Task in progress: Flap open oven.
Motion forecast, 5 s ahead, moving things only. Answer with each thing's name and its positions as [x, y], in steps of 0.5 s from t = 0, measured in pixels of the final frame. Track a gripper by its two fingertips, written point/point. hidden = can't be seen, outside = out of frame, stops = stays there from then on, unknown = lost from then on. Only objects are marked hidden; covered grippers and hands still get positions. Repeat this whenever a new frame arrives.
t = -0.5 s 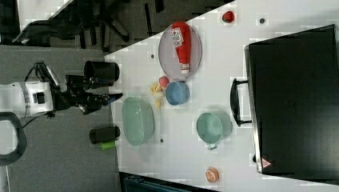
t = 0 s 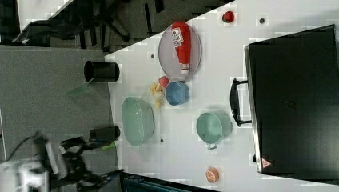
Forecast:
oven door with black handle: [250, 102] [250, 102] [250, 102] [250, 102] [250, 102] [250, 102] [249, 102] [248, 101] [243, 101] [237, 100] [238, 100]
robot gripper: [123, 170]/[117, 142] [144, 153]/[139, 133] [166, 137]/[161, 124] [187, 120]/[183, 115] [213, 114]/[207, 111] [238, 108]/[232, 108] [244, 106]/[238, 107] [243, 107]/[237, 108] [236, 106]/[231, 106] [227, 104]/[224, 104] [229, 106]/[226, 105]

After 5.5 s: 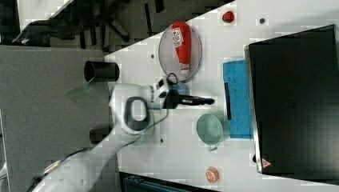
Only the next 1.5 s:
robot gripper: [214, 101]/[211, 102] [147, 106]/[144, 104] [100, 110]/[97, 106] [109, 110]/[107, 104]

